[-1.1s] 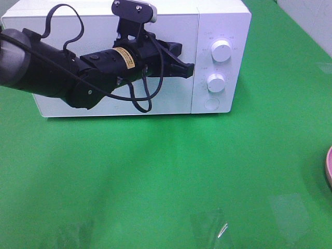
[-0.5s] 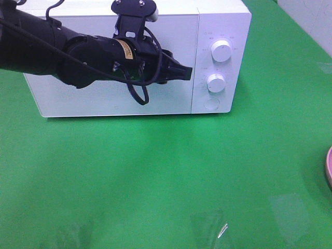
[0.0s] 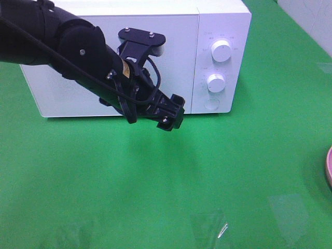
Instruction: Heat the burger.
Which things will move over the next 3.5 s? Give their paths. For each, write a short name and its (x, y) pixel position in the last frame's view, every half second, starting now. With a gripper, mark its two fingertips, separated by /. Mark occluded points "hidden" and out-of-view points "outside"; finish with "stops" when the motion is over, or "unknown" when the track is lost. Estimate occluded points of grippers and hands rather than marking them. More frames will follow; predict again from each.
black robot gripper: (176, 127)/(183, 104) (140, 165)/(151, 138) (59, 135)/(63, 106) outside outside outside outside outside

